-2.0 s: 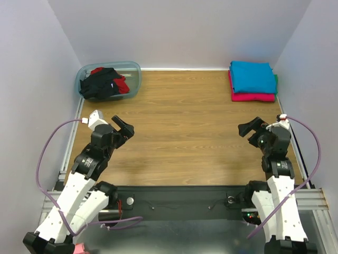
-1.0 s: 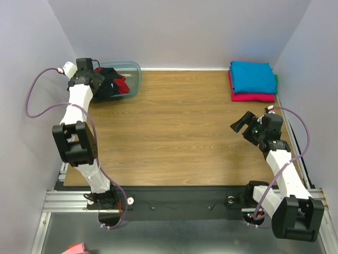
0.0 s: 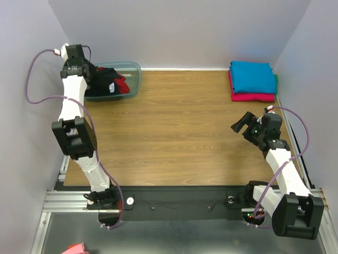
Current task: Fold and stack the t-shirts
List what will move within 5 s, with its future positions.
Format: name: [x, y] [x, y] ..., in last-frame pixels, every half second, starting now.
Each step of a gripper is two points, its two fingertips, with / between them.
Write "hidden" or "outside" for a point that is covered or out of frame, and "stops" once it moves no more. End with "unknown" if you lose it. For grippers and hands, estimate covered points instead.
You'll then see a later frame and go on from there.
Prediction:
black t-shirt: [99, 82] [138, 65] [188, 117] [189, 139] [186, 141] [186, 141] [178, 140] [168, 136] [170, 134] [179, 112] [182, 95]
robot's left gripper: [95, 71]/[95, 71] [142, 34]/[142, 34] [161, 46]/[163, 46] [138, 116]/[153, 109] [161, 170]/[176, 167] [186, 180]/[186, 180] [149, 159]/[149, 159] [134, 150]/[134, 150] [131, 147]/[131, 147] [112, 116]/[112, 116] [99, 63]/[99, 63]
robot's right gripper: [231, 126]/[244, 134] [232, 124]/[245, 133] [244, 120]/[258, 129] [243, 122]/[257, 131] [226, 135]/[239, 142] [224, 138]/[237, 145] [209, 148]/[224, 152] [196, 156]/[210, 158] [205, 148]/[205, 148] [247, 109]/[247, 109] [268, 62]/[268, 62]

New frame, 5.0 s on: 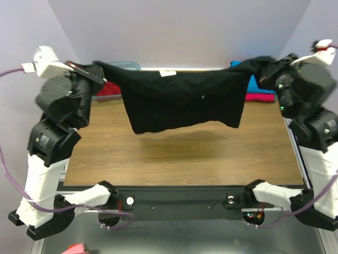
black t-shirt: [182, 95] [177, 90] [182, 62] [186, 86] [183, 123] [183, 123] [183, 121] [195, 124] [193, 125] [193, 125] [191, 120]
robot's left gripper: [99, 63]/[99, 63] [100, 23]/[100, 23] [124, 29]/[124, 29] [125, 116]/[126, 116] [117, 133]/[131, 122] [150, 134]/[165, 129] [159, 122]/[174, 116] [181, 104]/[194, 103] [170, 126]/[185, 125] [161, 138]/[177, 135] [160, 110]/[174, 107]
robot's right gripper: [268, 62]/[268, 62] [254, 30]/[254, 30] [242, 26]/[242, 26] [246, 94]/[247, 94] [227, 112]/[246, 115] [205, 139]/[221, 141] [183, 159]/[198, 157] [148, 177]/[161, 167] [193, 129]/[209, 132] [204, 125]/[219, 130] [196, 133]/[209, 138]

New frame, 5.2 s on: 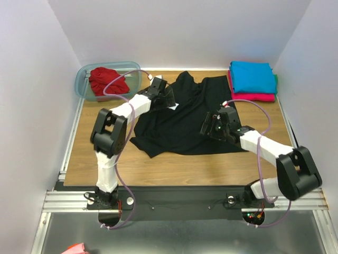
black t-shirt: [190, 118] [190, 118] [190, 118] [190, 118] [189, 117] [188, 117] [187, 116] [183, 112] [171, 117] [172, 150] [187, 154]
robot's left gripper: [158, 108]/[173, 105] [123, 139]/[136, 129] [128, 143]/[136, 136] [136, 140]/[136, 140] [126, 134]/[126, 134] [125, 139]/[125, 139] [125, 138]/[125, 138] [118, 114]/[118, 114] [63, 74]/[63, 74] [41, 78]/[41, 78] [129, 78]/[129, 78]
robot's right gripper: [198, 130]/[211, 135] [209, 129]/[223, 136] [211, 135]/[226, 142] [213, 135]/[228, 142] [232, 137]/[246, 147] [232, 143]/[245, 153] [237, 150]/[238, 151] [246, 111]/[246, 111] [307, 72]/[307, 72] outside [249, 100]/[249, 100]

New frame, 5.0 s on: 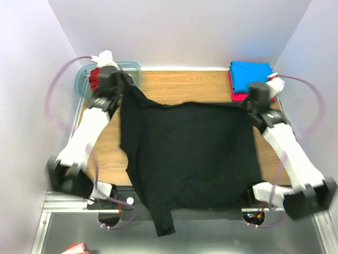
black t-shirt: [187, 154] [189, 145] [192, 134] [193, 137] [194, 143] [195, 146] [194, 147] [194, 146] [193, 142] [187, 133] [186, 131]
robot's left gripper: [129, 78]/[129, 78] [143, 84]/[143, 84] [147, 79]/[147, 79] [143, 99]/[143, 99] [144, 115]/[144, 115] [146, 136]/[146, 136] [135, 144]/[147, 133] [137, 126]/[150, 116] [136, 114]/[148, 105] [137, 99]/[150, 91] [137, 93]/[151, 87]
robot's right gripper: [249, 100]/[249, 100] [241, 99]/[241, 99] [246, 90]/[246, 90] [247, 96]/[247, 96] [251, 97]/[251, 97] [250, 103]/[250, 103] [246, 111]/[258, 117] [226, 111]/[240, 117] [222, 110]/[235, 116] [221, 107]/[235, 112] [223, 105]/[237, 110]

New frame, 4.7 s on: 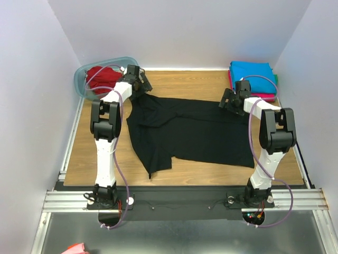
robot's left gripper: [137, 97]/[150, 90] [141, 90]/[157, 83] [129, 159]/[142, 150] [140, 154]/[141, 153] [124, 154]/[132, 147] [129, 163]/[140, 153] [133, 169]/[144, 160] [140, 165]/[140, 165] [140, 163]/[140, 163] [140, 163]/[140, 163] [140, 160]/[140, 160]
robot's right gripper: [221, 107]/[235, 112] [225, 102]/[239, 107] [228, 117]/[242, 124] [230, 122]/[244, 129] [231, 126]/[246, 134] [232, 129]/[247, 137] [232, 130]/[247, 139] [234, 131]/[249, 140] [236, 147]/[247, 161] [234, 158]/[243, 170] [237, 161]/[237, 161]

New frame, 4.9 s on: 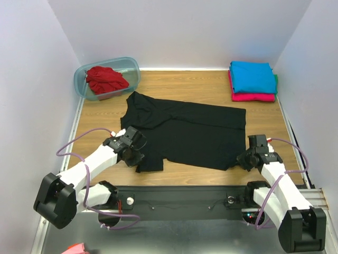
black t-shirt: [181, 133] [181, 130] [181, 122] [180, 120] stops
robot's left gripper: [140, 162]/[140, 162] [142, 147]/[142, 147] [142, 123]/[142, 123] [141, 116]/[141, 116] [132, 115]/[146, 107] [138, 124]/[153, 116] [144, 125]/[158, 118] [148, 100]/[162, 92] [149, 105]/[165, 98] [144, 122]/[159, 115] [138, 120]/[151, 113]
robot's right gripper: [237, 162]/[238, 162] [238, 150]/[238, 150] [238, 133]/[238, 133] [238, 125]/[238, 125] [234, 117]/[249, 126] [213, 122]/[228, 129] [209, 128]/[223, 134] [211, 128]/[226, 134] [213, 119]/[229, 124] [219, 103]/[235, 108] [218, 127]/[232, 132]

